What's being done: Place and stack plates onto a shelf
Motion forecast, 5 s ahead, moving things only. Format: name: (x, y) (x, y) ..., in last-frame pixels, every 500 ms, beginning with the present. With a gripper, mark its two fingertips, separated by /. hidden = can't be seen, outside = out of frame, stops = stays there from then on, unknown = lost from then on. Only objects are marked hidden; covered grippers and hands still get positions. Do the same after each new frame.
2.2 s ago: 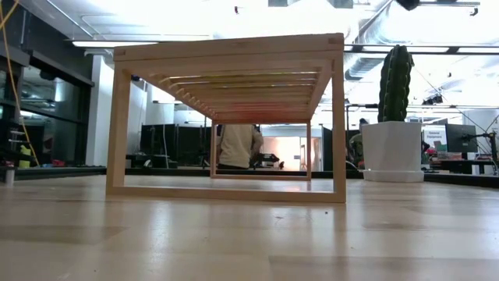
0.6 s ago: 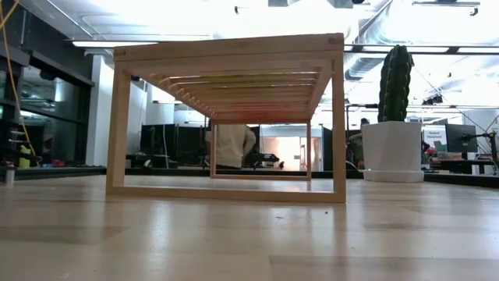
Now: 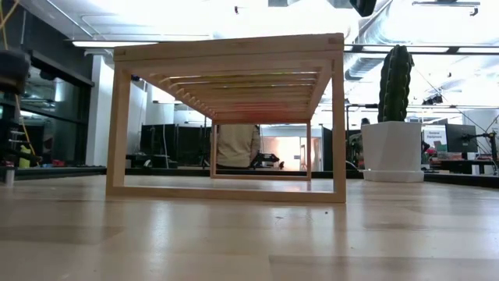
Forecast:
translucent green plate: hidden hidden hidden hidden (55, 2) (162, 2) (247, 6) (243, 23) (239, 40) hidden hidden
robot's left gripper: outside outside outside outside outside outside (223, 28)/(223, 28) (218, 46)/(218, 46) (217, 48)/(222, 41) (219, 28)/(227, 14) outside

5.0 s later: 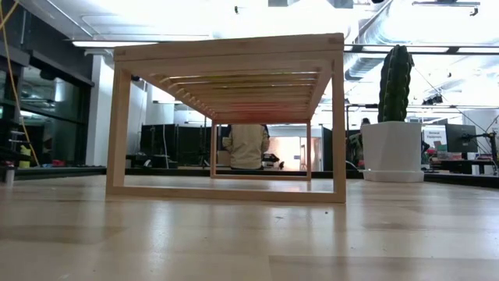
robot's left gripper: outside outside (138, 4)/(138, 4) (133, 14)/(133, 14) (125, 20)/(125, 20) (118, 42)/(118, 42) (117, 54)/(117, 54) stops
robot's right gripper: outside outside outside outside outside outside outside (372, 40)/(372, 40) (389, 61)/(389, 62) (391, 92)/(391, 92) (391, 93)/(391, 93)

